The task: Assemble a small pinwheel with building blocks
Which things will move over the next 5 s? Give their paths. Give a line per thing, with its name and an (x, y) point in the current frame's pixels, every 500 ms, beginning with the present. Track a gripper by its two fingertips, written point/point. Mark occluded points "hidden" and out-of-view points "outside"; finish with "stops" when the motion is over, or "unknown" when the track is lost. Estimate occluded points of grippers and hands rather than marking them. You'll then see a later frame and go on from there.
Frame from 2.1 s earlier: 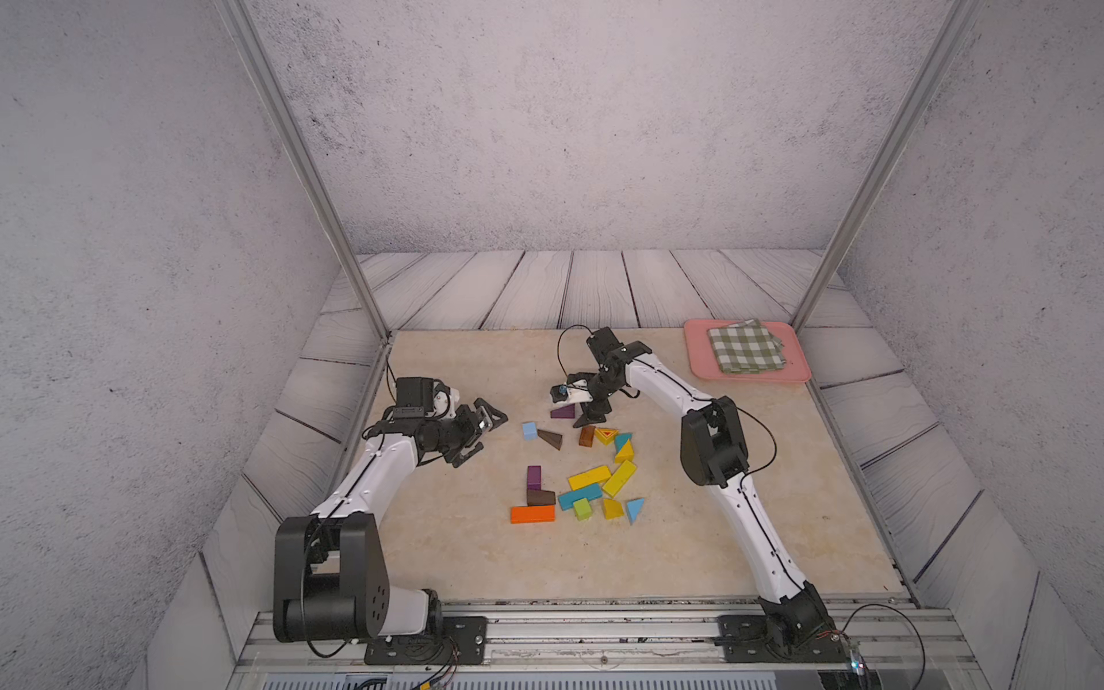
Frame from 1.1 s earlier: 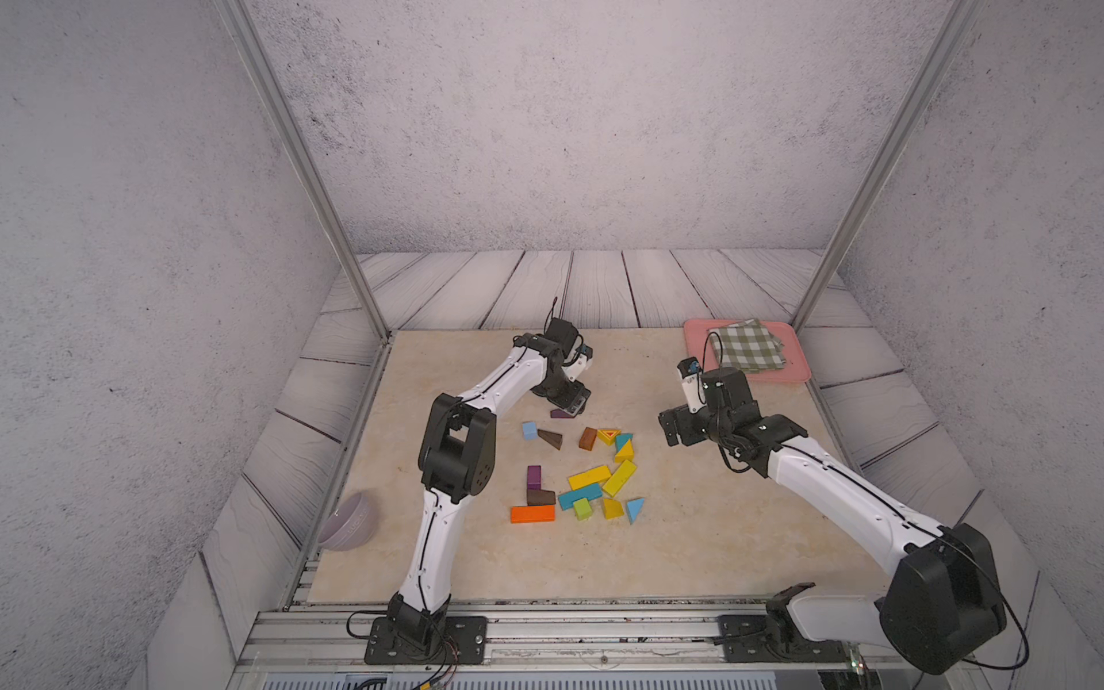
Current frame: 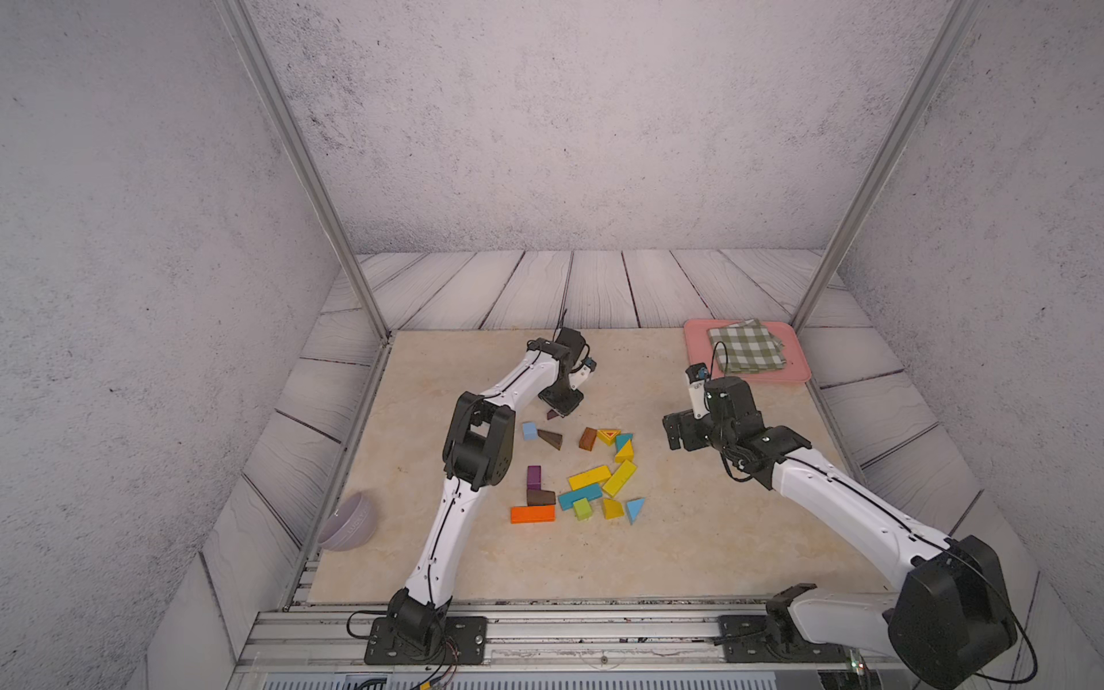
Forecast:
robot's left gripper: (558, 404)/(569, 413) (547, 400)/(556, 406) (542, 398)/(551, 403) (540, 400)/(550, 404) (540, 401)/(551, 405) (540, 402)/(550, 405) (538, 405)/(549, 408) (527, 399)/(556, 408) (493, 390)/(537, 392) (488, 481)/(525, 473) (453, 487)/(494, 467)
robot's right gripper: (665, 421)/(708, 411) (665, 420)/(708, 410) (665, 422)/(707, 411) (665, 424)/(707, 414) (665, 424)/(707, 414) (665, 424)/(707, 414) (665, 424)/(707, 414) (666, 422)/(709, 413) (650, 438)/(687, 425) (581, 522)/(595, 488) (534, 516)/(541, 488)

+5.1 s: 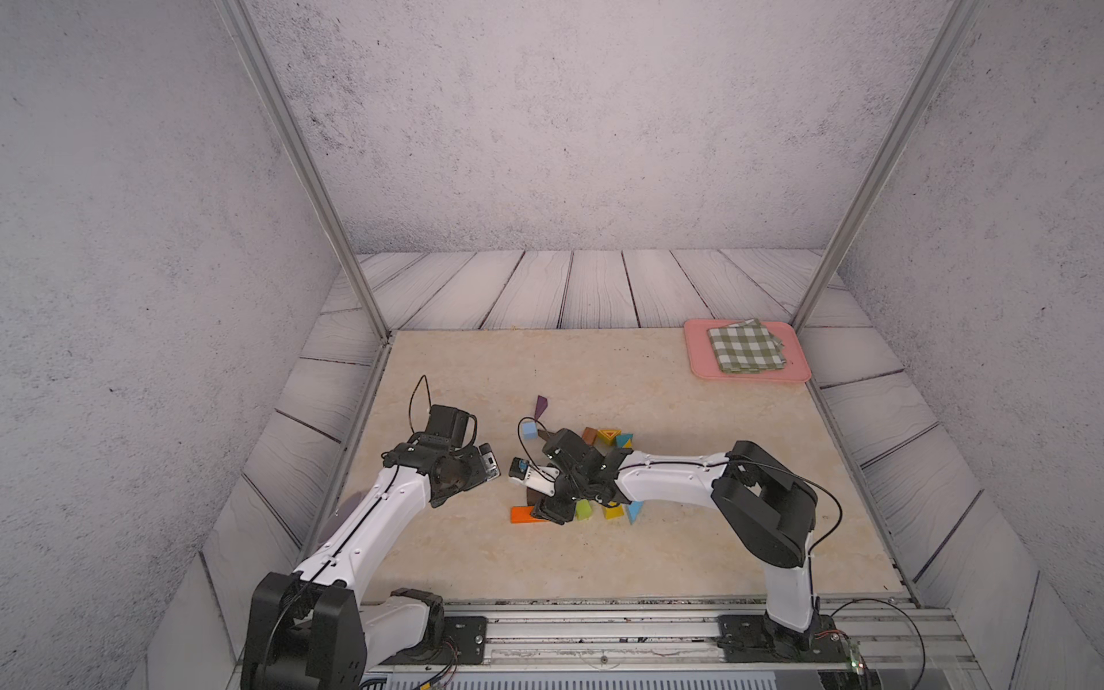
dark brown wedge block: (540, 497) (539, 495) (539, 494) (541, 495) (540, 492) (552, 462) (553, 440) (549, 431) (547, 430) (547, 430) hidden
robot's left gripper: (453, 488)/(493, 468) (451, 491)/(492, 471) (453, 492)/(494, 473) (453, 493)/(494, 474) (449, 488)/(488, 465) (463, 475)/(497, 452) (510, 453)/(528, 436) (538, 443)/(554, 434) (539, 440)/(548, 437) (540, 442)/(546, 440) (499, 444)/(506, 441)
robot's right gripper: (532, 515)/(539, 489) (531, 505)/(538, 482) (532, 506)/(537, 490) (533, 508)/(540, 489) (529, 499)/(534, 488) (536, 471)/(544, 463) (549, 424)/(559, 427) (542, 415)/(550, 420) (536, 418)/(543, 422) (537, 420)/(544, 425) (576, 402)/(604, 413)

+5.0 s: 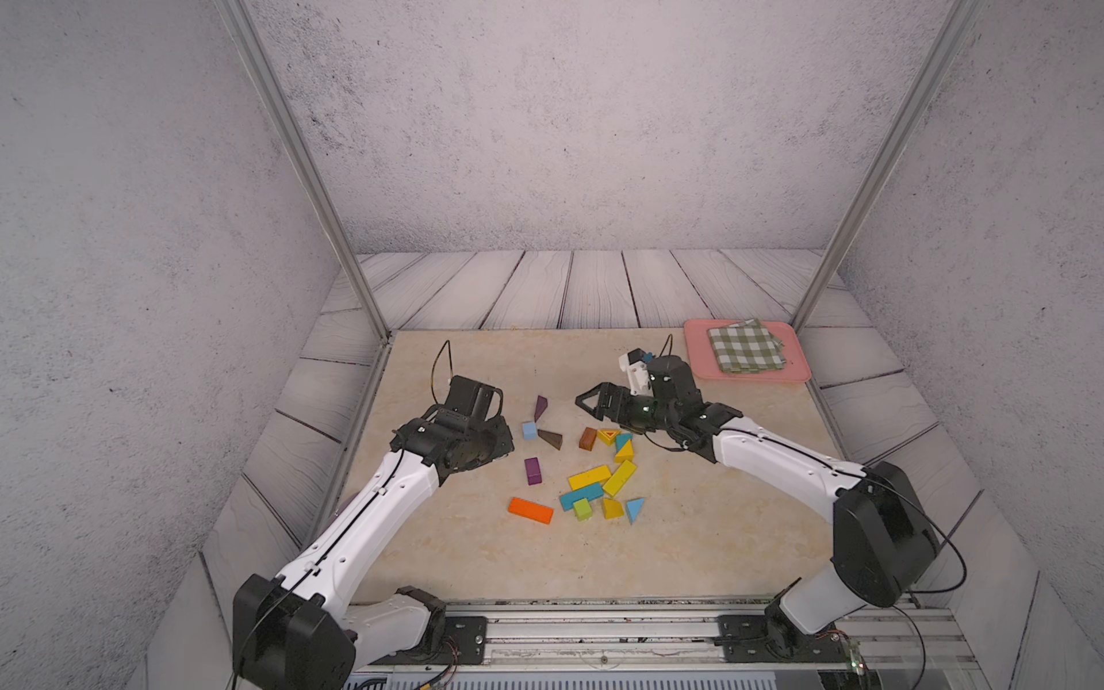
robot's left gripper: (499, 444)/(506, 441) (503, 408)/(509, 405) (511, 414)/(516, 411) (521, 413)/(526, 410) (521, 413)/(527, 410) (519, 415)/(529, 410) (513, 404)/(529, 395) (459, 442)/(502, 424) (431, 473)/(473, 451) (433, 472)/(476, 451) (469, 476)/(502, 460)
robot's right gripper: (576, 402)/(604, 413) (628, 429)/(663, 437) (633, 433)/(668, 438) (634, 435)/(669, 441) (637, 438)/(673, 443) (640, 441)/(676, 444) (642, 443)/(678, 446) (640, 457)/(663, 456) (603, 495)/(621, 481) (623, 484)/(645, 474) (619, 469)/(643, 460)

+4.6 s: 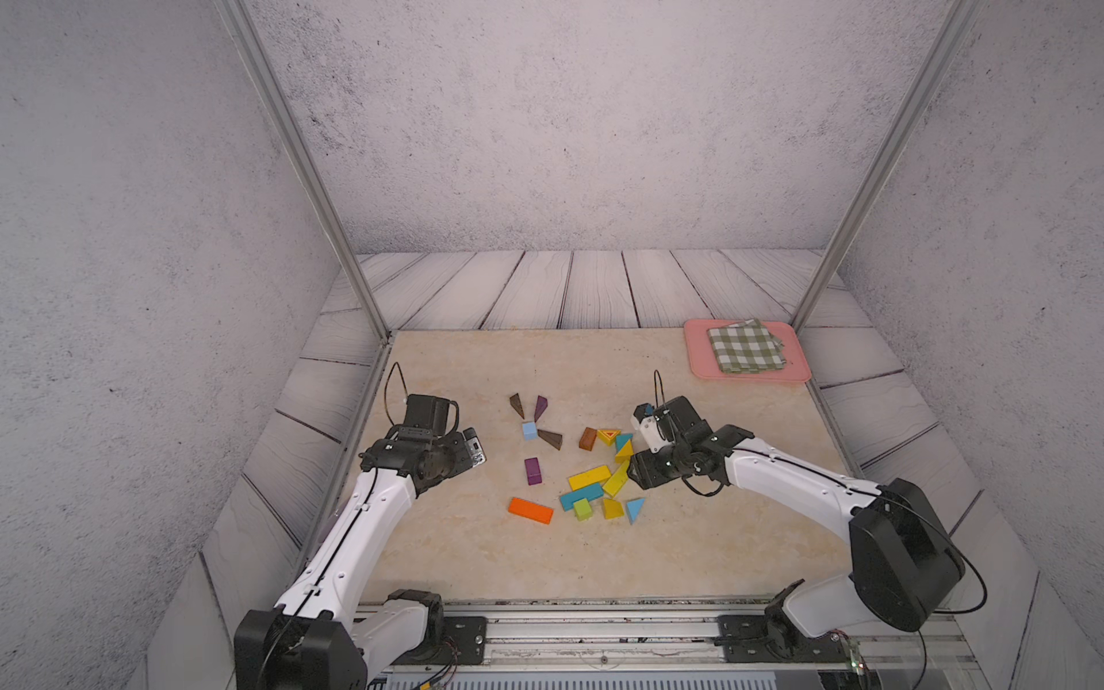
robot's left gripper: (436, 471)/(478, 450) (471, 469)/(504, 453) (470, 428)/(509, 414) (469, 488)/(510, 468) (474, 473)/(514, 454) (477, 455)/(518, 440) (471, 442)/(512, 427) (453, 452)/(494, 436) (449, 454)/(491, 438) stops
robot's right gripper: (627, 475)/(650, 467) (619, 469)/(644, 460) (634, 468)/(664, 458) (627, 470)/(657, 459) (633, 471)/(665, 462) (639, 477)/(673, 468) (625, 454)/(653, 448) (611, 458)/(639, 450) (633, 458)/(660, 451) (579, 489)/(600, 468) (558, 505)/(578, 477)

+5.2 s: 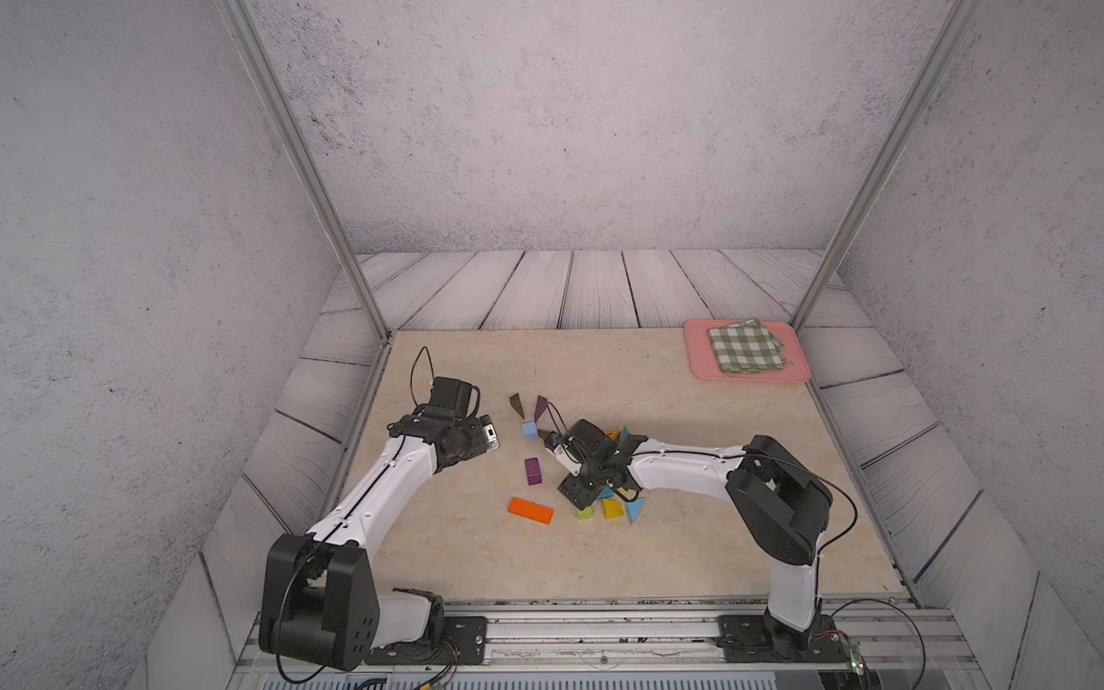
long teal block: (597, 493) (623, 495) stops
robot's left gripper: (448, 455)/(490, 438) (511, 470)/(547, 460) (524, 477)/(553, 470) (529, 476)/(544, 473) (533, 458)/(546, 452) (542, 452)/(550, 444) (529, 476)/(535, 465) (516, 485)/(526, 475) (495, 490)/(520, 475) (503, 484)/(535, 475) (520, 487)/(531, 484)
robot's right gripper: (567, 494)/(587, 470) (598, 485)/(625, 460) (631, 458)/(670, 440) (637, 462)/(676, 445) (624, 467)/(657, 451) (579, 460)/(603, 445) (597, 458)/(627, 441) (602, 462)/(634, 444) (607, 467)/(639, 450) (615, 469)/(648, 452) (622, 473)/(655, 455)

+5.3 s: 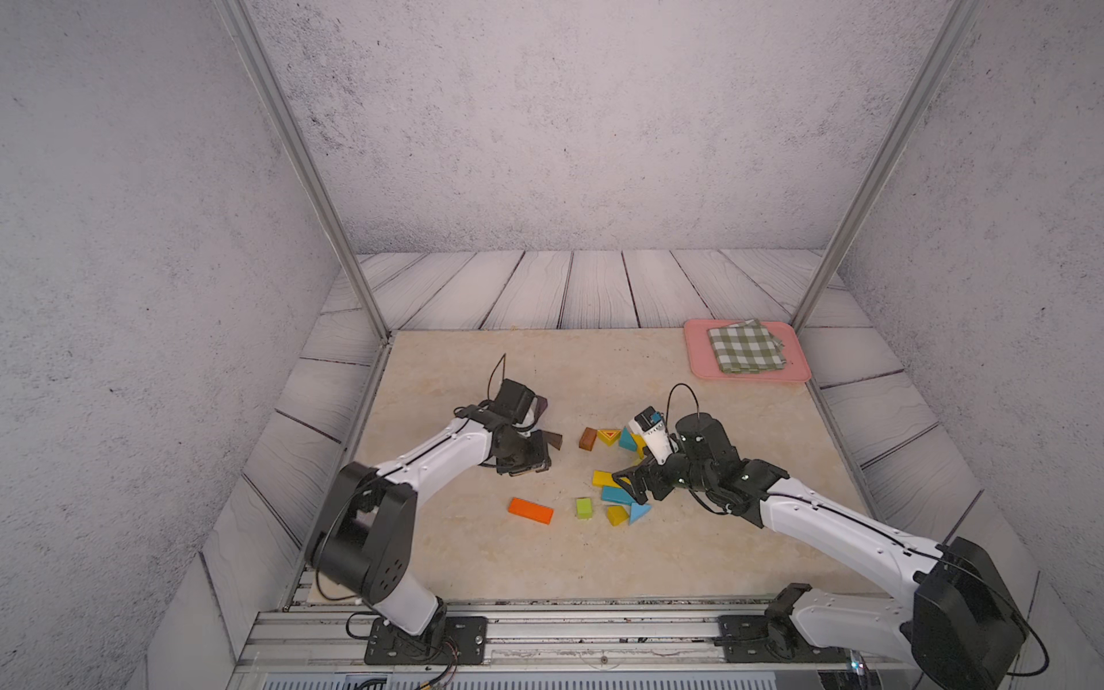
purple wedge block: hidden (583, 447) (589, 459) (596, 470) (589, 473) (569, 466) (516, 458) (509, 468) stops
robot's left gripper: (535, 467)/(549, 463) (578, 468)/(585, 465) (591, 476)/(597, 474) (596, 480)/(601, 477) (593, 483)/(600, 479) (482, 456)/(512, 435) (434, 487)/(468, 457) (435, 494)/(469, 463) (445, 480)/(481, 454) (497, 450)/(535, 467) (500, 450)/(523, 475)
robot's right gripper: (613, 477)/(643, 452) (604, 470)/(601, 422) (602, 461)/(595, 441) (601, 469)/(595, 456) (603, 473)/(600, 467) (581, 468)/(581, 463) (512, 455)/(512, 451) (517, 475)/(517, 465) (536, 492)/(539, 447) (625, 468)/(661, 435) (645, 475)/(685, 449)

